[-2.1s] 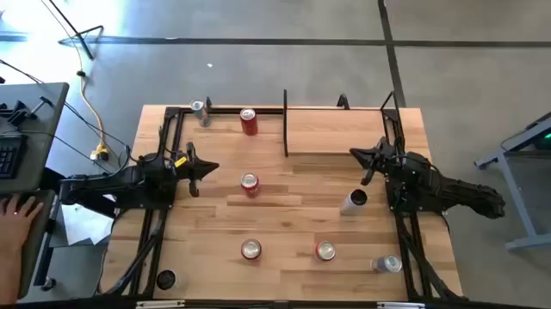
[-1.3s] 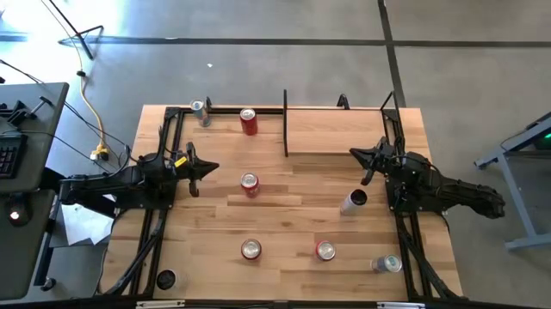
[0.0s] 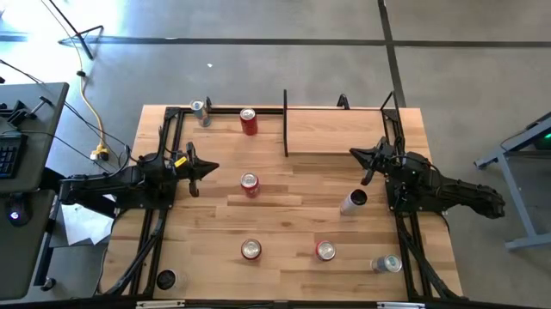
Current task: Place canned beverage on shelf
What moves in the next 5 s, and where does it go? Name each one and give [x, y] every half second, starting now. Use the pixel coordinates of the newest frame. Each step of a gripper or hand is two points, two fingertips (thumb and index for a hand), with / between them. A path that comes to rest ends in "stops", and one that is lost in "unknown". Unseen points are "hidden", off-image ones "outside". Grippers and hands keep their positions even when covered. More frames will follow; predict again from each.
robot's right gripper: [350, 149]/[350, 149] [355, 143]/[355, 143] [354, 142]/[354, 142] [345, 153]/[345, 153] [351, 183]/[356, 171] [362, 203]/[368, 185] [355, 202]/[362, 186] [353, 204]/[359, 187] [355, 198]/[360, 182] [382, 203]/[383, 202] [367, 215]/[367, 215]

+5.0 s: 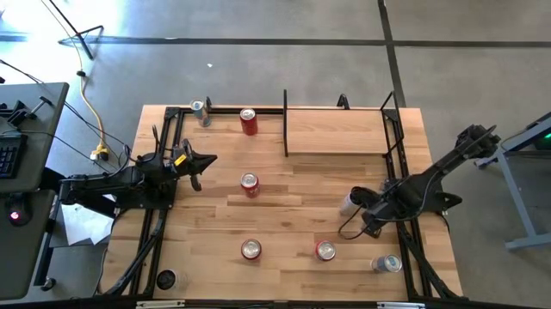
tall white can with black top: [351, 202] [344, 196] [344, 196] [344, 196] [344, 196] [344, 196] [344, 196] [344, 196] [344, 195] [342, 193] [341, 190]
robot's right gripper: [367, 215]/[367, 215] [345, 209]/[345, 209] [355, 203]/[363, 188] [347, 192]/[358, 174] [341, 194]/[351, 176] [345, 191]/[355, 173] [345, 194]/[355, 178] [342, 195]/[351, 179] [343, 192]/[353, 176] [341, 194]/[351, 178] [340, 192]/[348, 179]

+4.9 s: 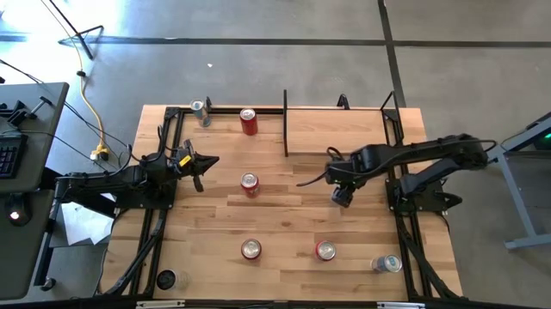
tall white can with black top: [341, 191] [339, 185] [348, 130] [358, 121] [369, 111] [373, 107] [373, 107] [374, 106] [374, 106] hidden [374, 106]
robot's right gripper: [340, 193]/[349, 177] [339, 186]/[346, 176] [346, 129]/[353, 119] [366, 107]/[374, 98] [367, 105]/[376, 97] [368, 104]/[378, 96] [367, 104]/[381, 93] [370, 91]/[385, 80] [346, 94]/[347, 94] [327, 133]/[328, 131] [313, 149]/[313, 148]

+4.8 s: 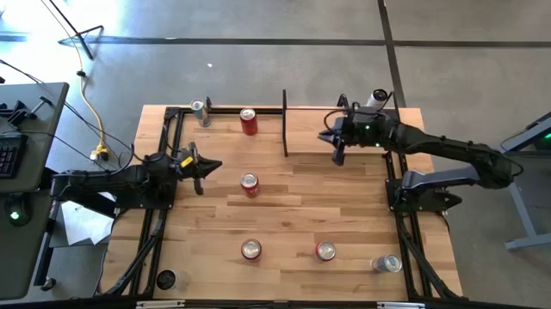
robot's right gripper: [317, 137]/[318, 136] [323, 180]/[323, 180] [360, 228]/[360, 228] [390, 267]/[390, 266] [388, 274]/[404, 265] [387, 268]/[405, 260] [387, 266]/[405, 258] [388, 266]/[406, 259] [384, 269]/[402, 262] [384, 271]/[397, 264] [366, 236]/[376, 226]

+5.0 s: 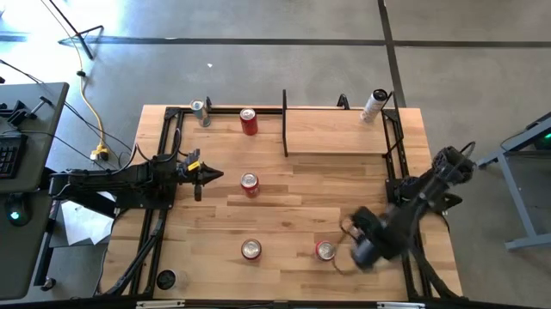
slim silver and teal can: hidden [340, 167] [345, 132] [349, 104] [348, 106] stops
hand on the right: outside outside outside [405, 298]/[415, 288] [400, 294]/[409, 281] [395, 289]/[403, 274] outside outside outside outside outside
robot's right gripper: [366, 236]/[376, 226] [345, 168]/[351, 157] [349, 114]/[353, 103] [351, 108]/[355, 99] [348, 113]/[351, 104] [350, 114]/[356, 99] [351, 113]/[357, 98] [344, 98]/[351, 87] [350, 100]/[351, 99] stops

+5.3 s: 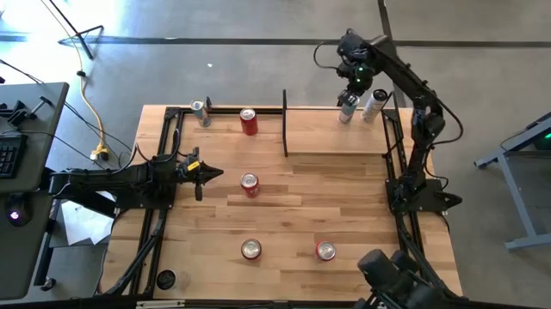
robot's left gripper: [224, 172]/[224, 172] [224, 169]/[224, 169] [226, 174]/[226, 174] [229, 172]/[229, 175] [237, 182]/[239, 187] [245, 172]/[246, 173] [255, 167]/[255, 167] [250, 179]/[252, 190] [249, 170]/[255, 186] stops
robot's right gripper: [355, 94]/[355, 94] [334, 104]/[334, 104] [315, 150]/[315, 150] [309, 159]/[309, 159] [309, 159]/[309, 159] [309, 159]/[309, 159] [308, 165]/[308, 165] [308, 166]/[308, 166] [308, 166]/[308, 166] [305, 169]/[305, 169] [300, 169]/[300, 169]

